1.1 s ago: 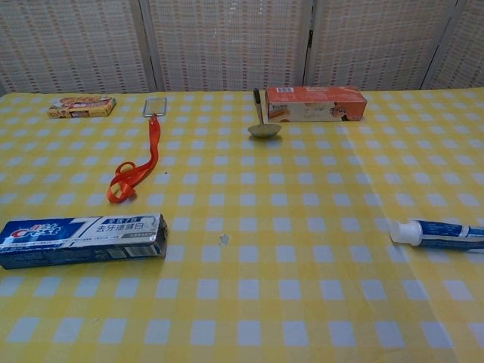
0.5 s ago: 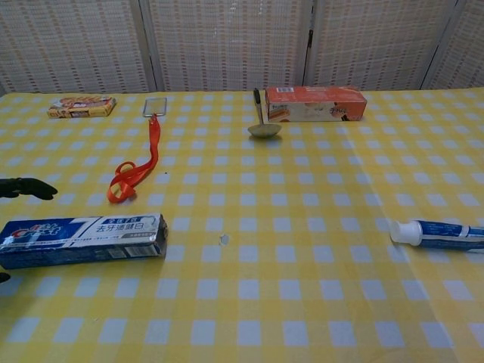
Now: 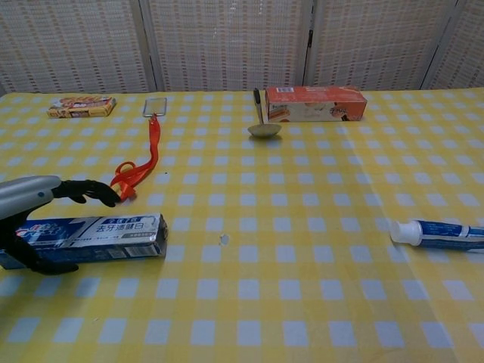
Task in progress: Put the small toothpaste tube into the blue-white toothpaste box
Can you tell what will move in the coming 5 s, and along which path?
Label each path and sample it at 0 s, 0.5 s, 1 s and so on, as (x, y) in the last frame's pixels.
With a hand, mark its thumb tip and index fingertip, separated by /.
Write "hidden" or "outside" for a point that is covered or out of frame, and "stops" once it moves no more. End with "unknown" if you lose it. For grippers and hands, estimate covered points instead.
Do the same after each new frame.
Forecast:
blue-white toothpaste box: (81, 241) (79, 238) (74, 230) (69, 221) (67, 219) (64, 216) (61, 213) (61, 211) (62, 210) (70, 208) (71, 204)
small toothpaste tube: (449, 236) (449, 236) (449, 236) (449, 236) (449, 236) (449, 236) (449, 236) (448, 228) (434, 205) (385, 142) (350, 65)
left robot hand: (77, 268)/(119, 200) (90, 254)/(116, 212) (94, 245)/(108, 204) (85, 237)/(96, 192) (81, 238)/(93, 187) (76, 237)/(89, 184) (72, 234)/(85, 180) (72, 232)/(84, 179) (74, 231)/(85, 177) (82, 228)/(93, 172) (83, 222)/(94, 165)
right robot hand: outside outside outside outside (482, 193)/(477, 135) (451, 249)/(416, 209) (442, 253)/(414, 219) (430, 236)/(415, 210) (420, 205)/(407, 170) (398, 124)/(394, 96) (383, 20)/(385, 3)

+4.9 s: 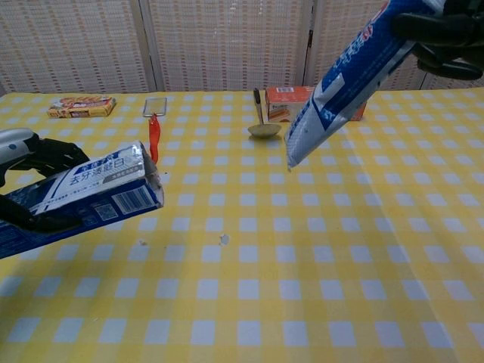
blue-white toothpaste box: (70, 203) (77, 204) (89, 224) (107, 226) (138, 223) (137, 203) (138, 197) (142, 194) (150, 201) (137, 208) (116, 200)
small toothpaste tube: (361, 70) (306, 48) (290, 26) (270, 24) (239, 19) (233, 20) (208, 63) (197, 88) hidden hidden hidden
left robot hand: (81, 222)/(92, 166) (93, 220)/(104, 160) (102, 232)/(116, 169) (115, 230)/(138, 168) (139, 217)/(142, 157) (138, 196)/(145, 145) (139, 189)/(145, 139) (138, 185)/(144, 135) (141, 191)/(145, 137) (131, 202)/(130, 141) (117, 206)/(127, 145)
right robot hand: (392, 25)/(396, 4) (344, 0)/(344, 0) (321, 0)/(321, 0) (299, 0)/(299, 0) (266, 0)/(265, 0) (262, 0)/(259, 0) (240, 9)/(239, 0) (224, 23)/(216, 10) (227, 0)/(195, 0) (318, 0)/(284, 0) (423, 0)/(393, 0)

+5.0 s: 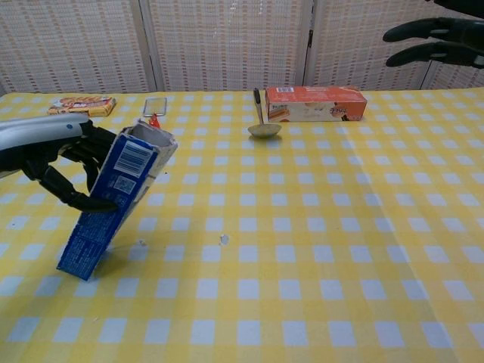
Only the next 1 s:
blue-white toothpaste box: (116, 200) (135, 251) (138, 254)
left robot hand: (117, 206)/(127, 145) (144, 262)/(154, 228) (119, 247)/(157, 157)
right robot hand: (423, 0)/(393, 0) (482, 0)/(463, 0) outside

